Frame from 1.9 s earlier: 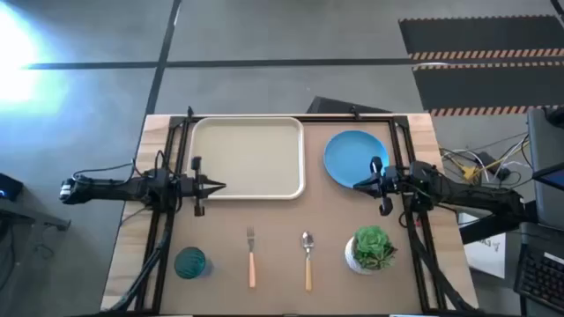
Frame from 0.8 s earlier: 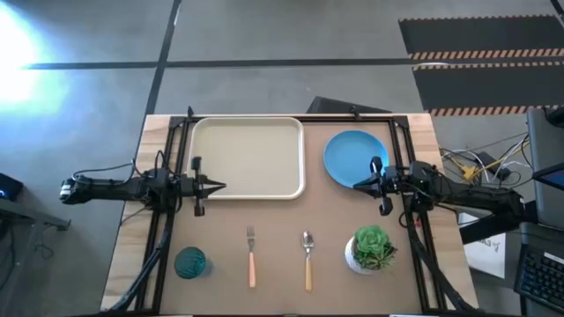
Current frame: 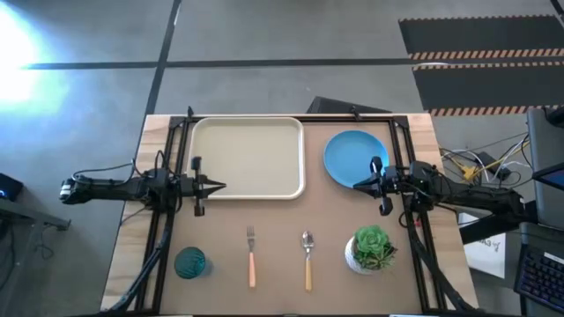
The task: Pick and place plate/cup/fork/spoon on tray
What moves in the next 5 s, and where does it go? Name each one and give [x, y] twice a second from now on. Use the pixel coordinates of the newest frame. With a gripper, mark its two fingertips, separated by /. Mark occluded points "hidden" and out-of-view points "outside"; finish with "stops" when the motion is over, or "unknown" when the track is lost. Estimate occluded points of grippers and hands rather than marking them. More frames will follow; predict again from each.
robot's left gripper: [226, 186]/[226, 186] [226, 186]/[226, 186] [226, 186]/[226, 186] [200, 167]/[200, 167] [196, 152]/[195, 157] [205, 135]/[206, 149] [203, 135]/[203, 149] [204, 137]/[203, 151] stops
robot's right gripper: [351, 189]/[351, 188] [351, 185]/[351, 185] [363, 153]/[363, 153] [362, 150]/[362, 150] [363, 141]/[363, 140] [359, 132]/[365, 127] [359, 140]/[365, 134] [363, 140]/[368, 135] [371, 143]/[376, 140] [367, 139]/[373, 135] [358, 133]/[363, 130]

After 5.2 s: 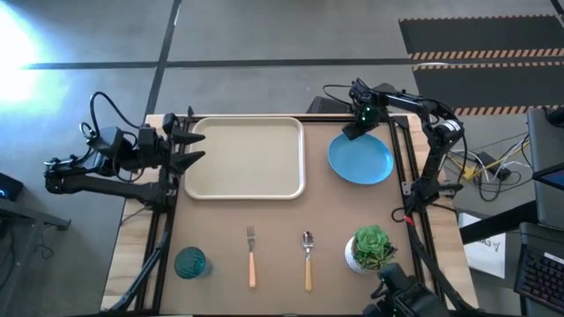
blue plate: [360, 158] [360, 162] [360, 162] [360, 162] [360, 161] [360, 160] [360, 160] [359, 160] [354, 160] [339, 156] [327, 140]
robot's right gripper: [357, 135]/[362, 132] [359, 126]/[364, 123] [358, 132]/[363, 128] [360, 137]/[364, 133] [359, 137]/[363, 133] [358, 133]/[361, 128] [362, 135]/[365, 130] [361, 137]/[364, 133] [362, 138]/[362, 138] [355, 135]/[355, 135] [351, 114]/[351, 114]

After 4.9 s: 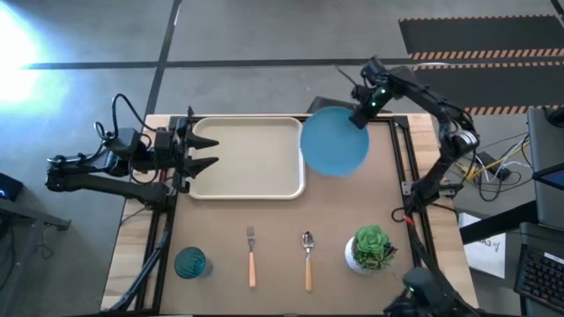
blue plate: [334, 141] [297, 137] [252, 151] [243, 155] [263, 160] [267, 164] [247, 159] [235, 164] [230, 164] stops
robot's left gripper: [214, 142]/[213, 156] [214, 142]/[213, 156] [206, 142]/[205, 155] [197, 143]/[196, 157] [194, 145]/[192, 159] [196, 146]/[194, 160] stops
robot's right gripper: [354, 119]/[354, 119] [319, 118]/[319, 118] [272, 127]/[272, 127] [256, 137]/[256, 137] [281, 137]/[281, 137] [285, 141]/[285, 141] [267, 138]/[267, 138] [256, 146]/[257, 146] [253, 146]/[255, 145] [247, 140]/[250, 138] [254, 152]/[256, 150]

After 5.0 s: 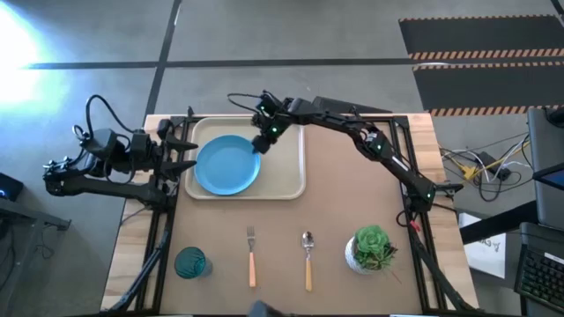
robot's right gripper: [254, 152]/[256, 150] [271, 179]/[272, 176] [291, 196]/[292, 192] [298, 225]/[300, 221] [303, 243]/[306, 239] [310, 261]/[314, 258] [306, 272]/[310, 270] [307, 271]/[311, 269] [298, 270]/[302, 268] [299, 266]/[308, 261] [302, 262]/[312, 259]

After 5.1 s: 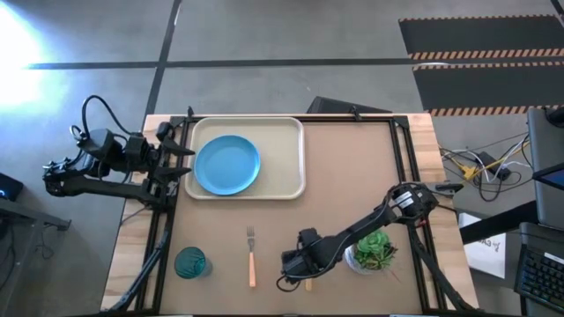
spoon with yellow handle: [308, 261] [308, 261] [308, 261] [308, 262] [302, 234] [287, 184] [289, 159] [290, 159] [289, 163] [286, 166] [283, 168]
robot's left gripper: [195, 154]/[192, 169] [193, 153]/[189, 168] [190, 153]/[187, 167] [190, 153]/[186, 167] [190, 153]/[186, 167] [190, 153]/[186, 168] [190, 153]/[186, 168] [190, 153]/[186, 167] [188, 153]/[184, 167] [180, 153]/[176, 167] [177, 152]/[173, 167]
robot's right gripper: [301, 259]/[311, 257] [302, 261]/[312, 260] [304, 264]/[313, 262] [307, 263]/[308, 262] [299, 238]/[300, 237] [283, 189]/[284, 188] [287, 156]/[288, 156] [290, 159]/[291, 159] [289, 160]/[290, 160] [284, 169]/[285, 169] [283, 168]/[287, 168]

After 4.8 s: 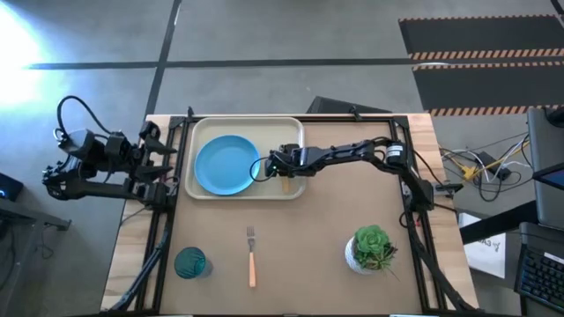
robot's left gripper: [177, 152]/[173, 167] [177, 153]/[173, 167] [173, 152]/[170, 166] [168, 151]/[164, 166] [167, 151]/[163, 165] [167, 151]/[163, 165] [171, 155]/[168, 168] [183, 180]/[183, 180] [190, 197]/[189, 201] [194, 220]/[191, 228] [198, 220]/[195, 228]
robot's right gripper: [284, 168]/[285, 168] [281, 167]/[286, 167] [266, 152]/[270, 150] [262, 187]/[266, 185] [251, 242]/[257, 239] [250, 261]/[257, 258] [242, 233]/[244, 231] [267, 180]/[267, 180] [280, 178]/[281, 177] [285, 179]/[285, 179] [289, 180]/[289, 180]

